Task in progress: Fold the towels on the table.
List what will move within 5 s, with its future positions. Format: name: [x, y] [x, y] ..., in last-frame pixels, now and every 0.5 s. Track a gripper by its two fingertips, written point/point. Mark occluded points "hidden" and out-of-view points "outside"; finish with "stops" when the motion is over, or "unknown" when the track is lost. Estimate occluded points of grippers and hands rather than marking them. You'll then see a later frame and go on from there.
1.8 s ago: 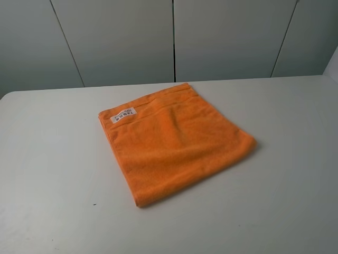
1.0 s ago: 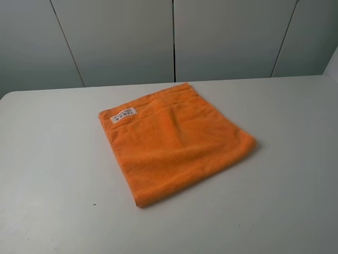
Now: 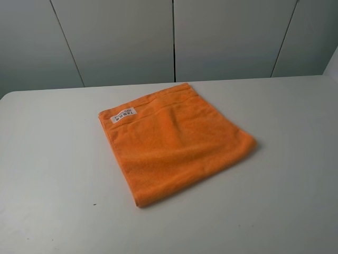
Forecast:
left gripper: outside outside [61, 129]/[25, 80] [87, 158]/[67, 113] [117, 183]/[106, 143] [133, 198]/[124, 157] [144, 205]/[134, 166] [151, 207]/[140, 169] [152, 208]/[141, 171] [156, 220]/[145, 183] [158, 223]/[146, 187]
right gripper: outside outside [300, 145]/[318, 99] [285, 153]/[283, 110] [276, 161]/[256, 123] [273, 158]/[250, 124] [267, 159]/[245, 126] [264, 163]/[241, 131] [262, 163]/[238, 132] [261, 168]/[237, 138] [260, 170]/[236, 140]

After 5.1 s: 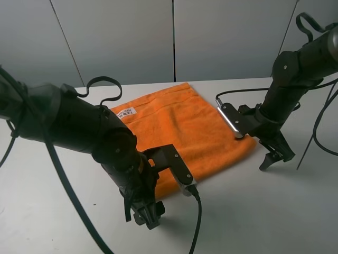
orange towel: [171, 141] [172, 141] [174, 141] [175, 142] [169, 134] [163, 126] [158, 122] [154, 116] [153, 119] [156, 119] [156, 113]
left gripper: [159, 222]/[146, 187] [158, 222]/[146, 187] [150, 200]/[147, 193] [140, 197]/[139, 193] [117, 169]/[116, 165] [93, 141]/[93, 138] [87, 117]/[87, 113] [88, 101]/[88, 98] [92, 104]/[90, 101] [100, 111]/[99, 107] [102, 95]/[101, 91]
right gripper: [260, 170]/[236, 140] [255, 164]/[239, 143] [247, 152]/[244, 147] [248, 157]/[246, 153] [234, 147]/[233, 142] [220, 137]/[221, 132] [214, 114]/[215, 109] [209, 100]/[210, 97] [205, 106]/[206, 102] [204, 106]/[206, 102] [206, 100]/[207, 97]

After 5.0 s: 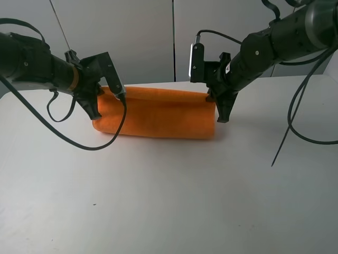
orange towel: [156, 113] [158, 112] [161, 113] [164, 113] [167, 113] stops
left gripper: [101, 95]/[100, 91] [106, 95]/[105, 91] [107, 97]/[106, 93] [108, 100]/[107, 96] [106, 105]/[105, 88] [102, 103]/[110, 96] [105, 106]/[117, 102] [102, 107]/[114, 109] [90, 103]/[113, 107] [94, 113]/[116, 118] [95, 117]/[116, 122]
right gripper: [206, 101]/[207, 97] [207, 97]/[208, 94] [211, 99]/[211, 94] [214, 100]/[213, 95] [215, 110]/[213, 89] [219, 103]/[213, 92] [241, 90]/[214, 93] [241, 93]/[208, 94] [237, 110]/[205, 106] [233, 111]/[201, 104] [227, 119]/[197, 109]

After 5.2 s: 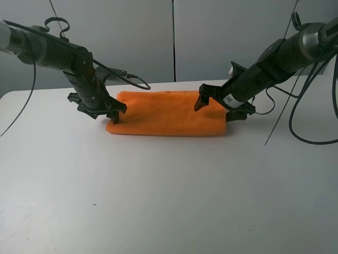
orange towel: [168, 114] [167, 113] [163, 112] [158, 112] [153, 116] [153, 121] [149, 121] [141, 121] [135, 121] stops
left gripper: [95, 119]/[116, 123] [95, 119]/[115, 123] [95, 119]/[115, 123] [95, 119]/[115, 123] [92, 122]/[113, 126] [89, 127]/[110, 132] [91, 128]/[112, 133] [93, 128]/[115, 132] stops
right gripper: [224, 122]/[195, 111] [218, 118]/[187, 106] [210, 117]/[178, 105] [197, 114]/[178, 107] [186, 117]/[181, 116] [187, 120]/[182, 119] [175, 115]/[170, 114] [156, 110]/[151, 108] [142, 106]/[137, 104] stops

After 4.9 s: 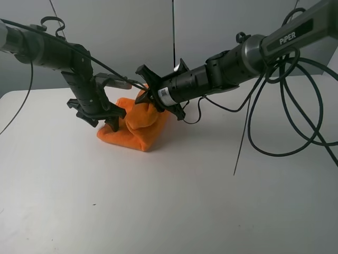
left gripper: [95, 127]/[116, 132] [96, 126]/[116, 131] [93, 120]/[114, 125] [85, 106]/[108, 110] [50, 50]/[78, 52] [31, 20]/[62, 20] [15, 29]/[35, 29] [0, 41]/[9, 41] outside outside outside
right gripper: [139, 106]/[135, 103] [144, 109]/[140, 106] [147, 113]/[143, 111] [147, 113]/[143, 111] [143, 119]/[118, 99] [107, 109]/[72, 85] [167, 92]/[130, 76] [232, 76]/[194, 69] outside outside outside

